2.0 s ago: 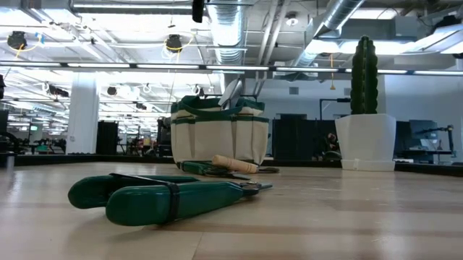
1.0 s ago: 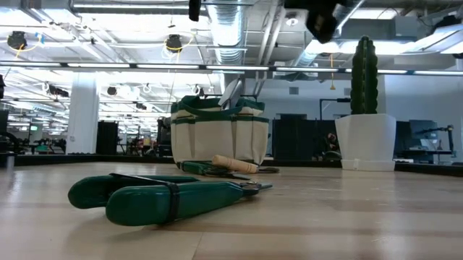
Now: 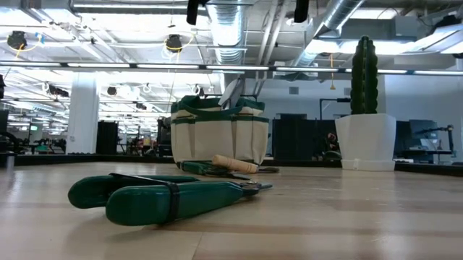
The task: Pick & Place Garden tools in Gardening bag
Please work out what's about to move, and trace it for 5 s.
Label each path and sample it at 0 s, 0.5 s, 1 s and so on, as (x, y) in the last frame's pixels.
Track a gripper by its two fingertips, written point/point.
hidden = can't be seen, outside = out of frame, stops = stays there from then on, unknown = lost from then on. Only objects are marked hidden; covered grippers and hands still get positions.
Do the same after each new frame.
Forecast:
hand rake with wooden handle: hidden hidden hidden hidden hidden hidden hidden hidden (281, 3) (285, 28) (290, 60)
robot's right gripper: outside outside outside outside outside outside outside outside outside (269, 8)/(269, 8) (280, 48)/(280, 48)

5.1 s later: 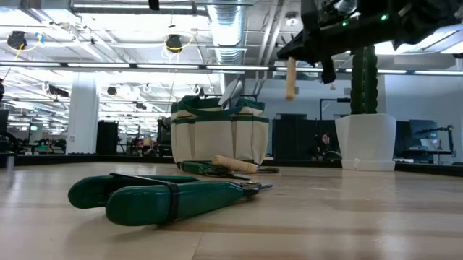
hand rake with wooden handle: (292, 66) (284, 78) (275, 88) (261, 97) (260, 101) (264, 103) (267, 103) (263, 108) (256, 107) stops
wide silver trowel: (227, 105) (227, 105) (226, 105) (223, 105) (222, 105) (224, 104) (224, 103) (222, 104) (217, 105) stops
robot's right gripper: (277, 54)/(277, 54) (268, 77)/(268, 77) (264, 75)/(264, 75) (246, 83)/(246, 83) (246, 90)/(246, 90) (254, 92)/(254, 92) (260, 92)/(260, 92) (255, 103)/(255, 103) (247, 100)/(247, 100) (234, 100)/(239, 103) (232, 84)/(244, 94)

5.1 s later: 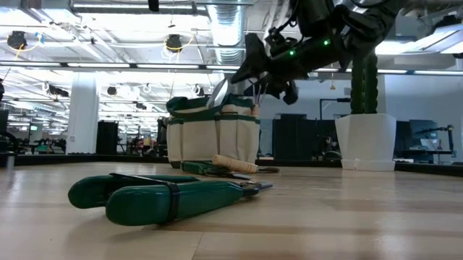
robot's right gripper: (231, 81)/(243, 92) (232, 81)/(244, 92) (228, 84)/(239, 96) (232, 84)/(242, 91) (250, 57)/(258, 65) (280, 87)/(281, 88) (277, 98)/(277, 98) (268, 104)/(268, 104) (259, 98)/(259, 98) (256, 94)/(256, 94) (254, 87)/(254, 87)

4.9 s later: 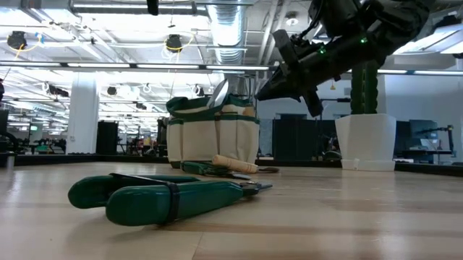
hand rake with wooden handle: (249, 107) (248, 107) (247, 110) (245, 115) (245, 116) (245, 116) (245, 116) (245, 116) hidden hidden hidden
robot's left gripper: outside outside outside outside outside outside (194, 18)/(198, 6) (198, 58)/(198, 58) (204, 102)/(204, 102) (202, 110)/(202, 110) (201, 110)/(201, 110)
robot's right gripper: (257, 96)/(257, 96) (249, 60)/(249, 60) (243, 65)/(243, 65) (237, 81)/(237, 81) (260, 46)/(260, 46) (292, 55)/(292, 55) (284, 62)/(284, 62) (253, 88)/(253, 88) (237, 107)/(237, 107) (222, 128)/(222, 128) (221, 135)/(221, 135)

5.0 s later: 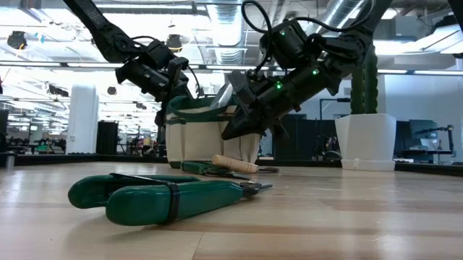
canvas gardening bag with green trim: (213, 132) (211, 133) (210, 133) (211, 132) (216, 132) (221, 132) (237, 132) (256, 132) stops
wide silver trowel: (218, 107) (226, 112) (230, 114) (231, 114) hidden hidden hidden hidden hidden hidden hidden
narrow trowel with wooden handle: (245, 165) (245, 165) (245, 165) (245, 165) (245, 165) (245, 165) (252, 166) (261, 167) stops
robot's left gripper: (200, 111)/(200, 111) (194, 100)/(194, 100) (193, 101)/(193, 101) (184, 99)/(184, 99) (175, 146)/(175, 146) (191, 149)/(191, 149) (214, 138)/(214, 137) (239, 151)/(239, 151) (246, 138)/(246, 138) (215, 92)/(215, 92) (205, 69)/(205, 68)
robot's right gripper: (222, 136)/(222, 136) (230, 139)/(230, 139) (230, 133)/(230, 133) (235, 102)/(235, 102) (235, 102)/(235, 102) (242, 111)/(242, 111) (273, 96)/(273, 96) (296, 77)/(296, 77) (297, 79)/(297, 79) (299, 81)/(299, 81) (289, 74)/(289, 74)

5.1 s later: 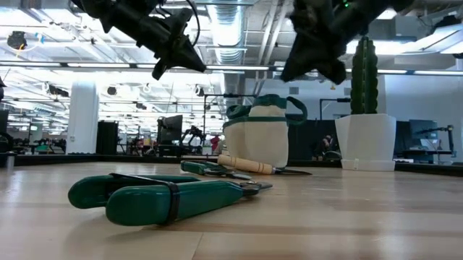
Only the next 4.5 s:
canvas gardening bag with green trim: (259, 132) (259, 132) (262, 133) (267, 135) stops
robot's left gripper: (205, 68)/(205, 68) (205, 68)/(205, 68) (205, 68)/(206, 68) (205, 69)/(205, 69) (206, 64)/(206, 64) (216, 92)/(216, 92) (229, 106)/(229, 106) (243, 115)/(243, 115) (238, 130)/(238, 129) (244, 133)/(244, 133)
robot's right gripper: (282, 78)/(282, 78) (238, 114)/(238, 114) (256, 143)/(256, 143) (289, 136)/(289, 136) (309, 119)/(309, 119) (310, 111)/(310, 111) (319, 127)/(319, 127) (307, 119)/(307, 119) (319, 133)/(319, 133) (300, 127)/(300, 127)

